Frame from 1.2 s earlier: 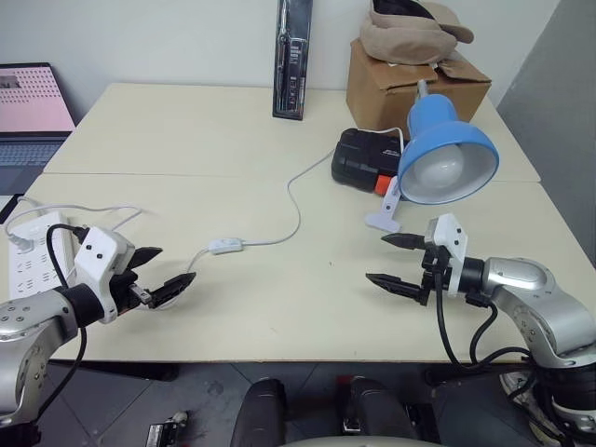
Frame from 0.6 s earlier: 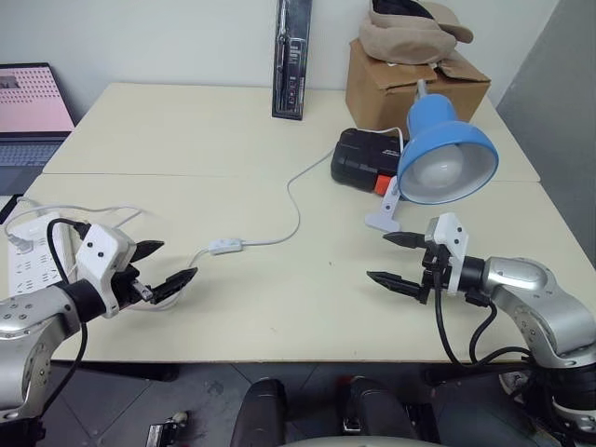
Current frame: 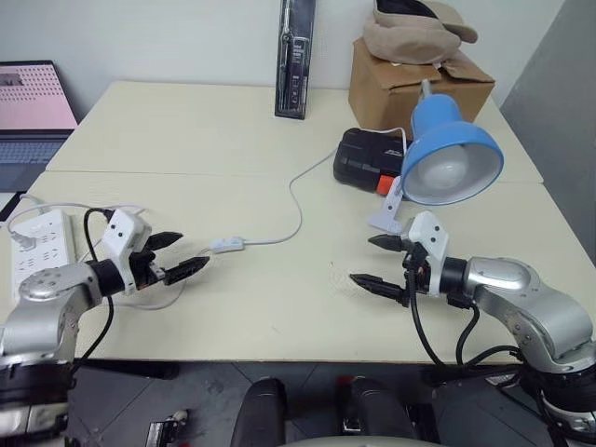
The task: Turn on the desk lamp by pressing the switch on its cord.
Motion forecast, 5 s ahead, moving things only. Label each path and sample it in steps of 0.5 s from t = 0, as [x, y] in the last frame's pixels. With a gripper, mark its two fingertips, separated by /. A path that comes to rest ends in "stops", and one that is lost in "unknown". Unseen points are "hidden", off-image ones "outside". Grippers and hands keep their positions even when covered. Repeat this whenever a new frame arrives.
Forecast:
white inline cord switch: [227, 245] [226, 245] [229, 248] [252, 245] [287, 229] [301, 223] stops
left gripper: [183, 235]/[210, 258] [205, 237]/[222, 260] [216, 244]/[228, 263] [237, 241]/[246, 255] [273, 225]/[281, 240] [287, 221]/[296, 234] stops
right gripper: [367, 239]/[349, 275] [362, 246]/[344, 284] [361, 249]/[343, 288] [358, 255]/[338, 289] [328, 258]/[314, 267] [303, 237]/[297, 226] [302, 226]/[296, 214] [301, 225]/[296, 214] [302, 225]/[295, 212] [303, 227]/[293, 208] [301, 227]/[293, 214]

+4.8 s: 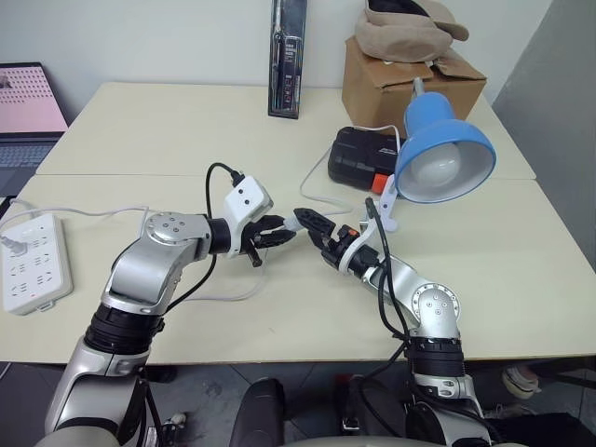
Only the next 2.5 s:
white inline cord switch: [301, 222] [301, 222] [294, 222] [286, 222] [288, 230] [290, 234]
left gripper: [286, 220]/[296, 233] [286, 221]/[296, 234] [279, 221]/[288, 234] [271, 220]/[280, 234] [275, 227]/[286, 246] [235, 227]/[254, 256]
right gripper: [303, 227]/[293, 210] [298, 227]/[293, 220] [300, 237]/[295, 228] [305, 247]/[298, 237] [337, 238]/[319, 255] [364, 228]/[344, 264]

